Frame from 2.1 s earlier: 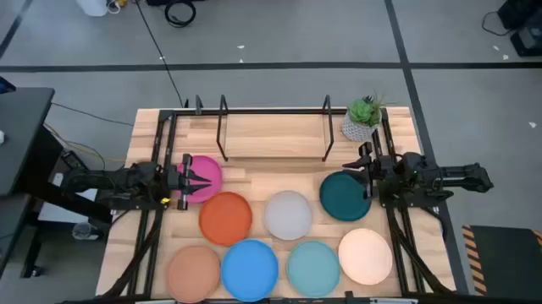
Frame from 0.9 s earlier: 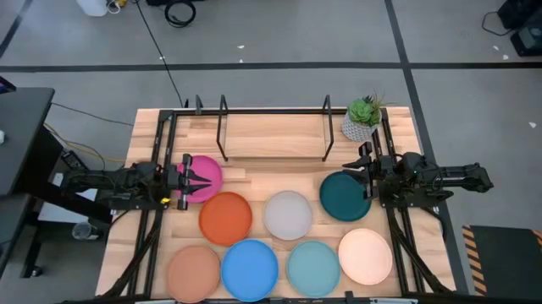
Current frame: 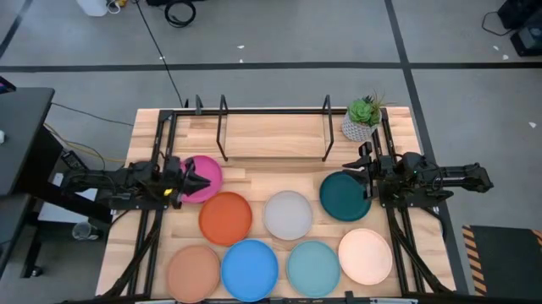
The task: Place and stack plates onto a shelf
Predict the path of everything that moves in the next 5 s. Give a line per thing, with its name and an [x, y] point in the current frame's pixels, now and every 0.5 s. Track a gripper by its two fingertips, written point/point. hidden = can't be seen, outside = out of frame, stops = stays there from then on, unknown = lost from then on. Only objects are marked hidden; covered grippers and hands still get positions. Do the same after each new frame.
dark teal plate: [346, 196] [346, 196] [346, 196] [346, 196] [346, 196] [346, 196] [346, 196] [346, 196] [345, 196] [342, 198] [325, 190]
robot's left gripper: [210, 182]/[209, 184] [202, 160]/[201, 160] [173, 127]/[171, 128] [201, 122]/[201, 125] [204, 126]/[204, 131] [205, 129]/[205, 134] [206, 129]/[205, 134] [206, 130]/[206, 134] [207, 131]/[207, 135] [206, 130]/[206, 134] [201, 124]/[199, 128]
robot's right gripper: [343, 169]/[343, 165] [343, 169]/[343, 165] [385, 124]/[384, 122] [344, 151]/[344, 149] [339, 179]/[341, 175] [340, 183]/[344, 170] [321, 197]/[317, 185] [324, 190]/[317, 183] [324, 187]/[321, 183] [322, 185]/[322, 185] [316, 175]/[316, 175]

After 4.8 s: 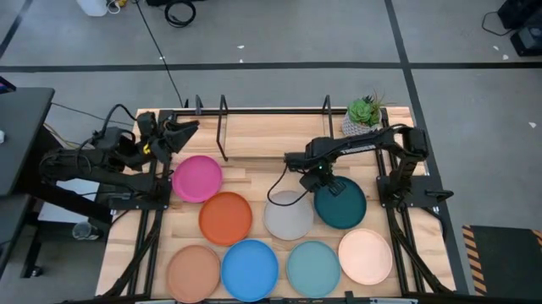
dark teal plate: [340, 202] [304, 173] [286, 146] [285, 139] [285, 139] [284, 139] [283, 139] [284, 140] [299, 141] [298, 135] [299, 135]
robot's left gripper: [201, 123]/[199, 127] [201, 123]/[199, 127] [202, 125]/[200, 130] [231, 146]/[233, 149] [252, 140]/[258, 141] [256, 137]/[263, 137] [260, 141]/[264, 142] [261, 142]/[263, 142] [275, 138]/[277, 138] [276, 132]/[277, 132] [275, 127]/[276, 127]
robot's right gripper: [323, 183]/[322, 183] [300, 150]/[300, 149] [301, 124]/[301, 124] [306, 125]/[306, 124] [302, 124]/[303, 123] [301, 123]/[302, 123] [298, 122]/[298, 122] [296, 125]/[298, 123] [320, 101]/[326, 95] [338, 96]/[345, 89] [335, 101]/[341, 94]

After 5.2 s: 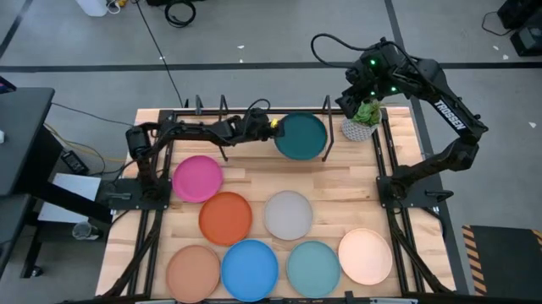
light gray plate: [288, 215] [288, 215] [288, 215] [288, 215] [288, 215] [288, 215] [288, 215] [288, 215] [290, 217] [292, 219] [270, 187]
robot's left gripper: [277, 129]/[278, 129] [275, 125]/[275, 125] [276, 131]/[277, 131] [276, 132]/[277, 131] [270, 133]/[273, 133] [266, 117]/[272, 119] [249, 114]/[254, 119] [217, 99]/[221, 104] [207, 101]/[211, 106] [208, 102]/[211, 107] [203, 105]/[205, 110]
robot's right gripper: [334, 102]/[340, 95] [332, 104]/[338, 97] [331, 103]/[336, 96] [330, 104]/[336, 97] [329, 106]/[335, 99] [322, 133]/[325, 125] [304, 185]/[306, 178] [299, 205]/[303, 198] [297, 200]/[300, 194] [298, 199]/[298, 198] [281, 166]/[281, 166]

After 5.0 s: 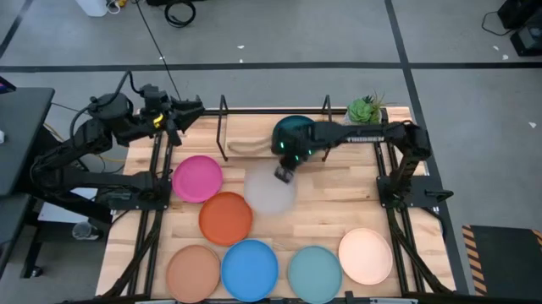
light gray plate: [270, 187] [256, 147] [250, 133] [249, 135] [250, 136] stops
robot's right gripper: [281, 166]/[281, 166] [267, 126]/[267, 125] [258, 111]/[258, 111] [254, 116]/[254, 116] [258, 118]/[258, 117] [261, 113]/[261, 111] [258, 107]/[260, 103] [261, 159]/[261, 155] [288, 204]/[287, 200] [316, 235]/[315, 229] [321, 251]/[319, 238]

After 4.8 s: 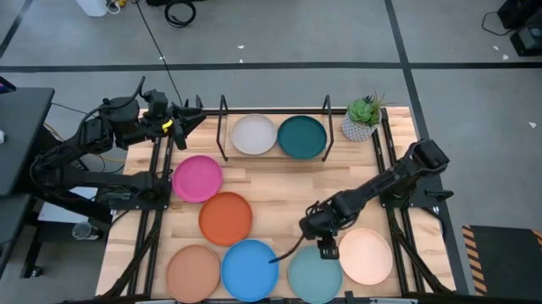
light teal plate: [315, 274] [315, 274] [315, 271] [308, 249] [287, 202] [259, 147] [252, 132] stops
robot's right gripper: [321, 250]/[320, 240] [319, 252]/[317, 241] [319, 248]/[318, 242] [311, 226]/[311, 226] [284, 171]/[284, 170] [264, 120]/[264, 120] [261, 110]/[261, 110] [262, 114]/[263, 111] [266, 140]/[266, 137] [303, 199]/[301, 196] [340, 229]/[338, 225]

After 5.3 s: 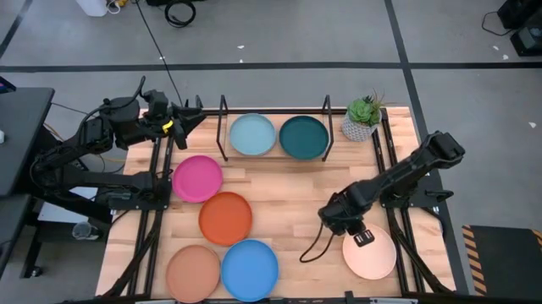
cream plate: [369, 252] [368, 251] [359, 243] [320, 210] [281, 176] [259, 140] [251, 129] [252, 134] stops
robot's right gripper: [352, 234]/[349, 229] [350, 237]/[344, 228] [346, 234]/[345, 233] [319, 219]/[319, 218] [287, 160]/[287, 160] [276, 122]/[277, 122] [265, 114]/[265, 113] [265, 119]/[267, 116] [264, 127]/[265, 123] [250, 173]/[251, 168] [246, 197]/[248, 186]

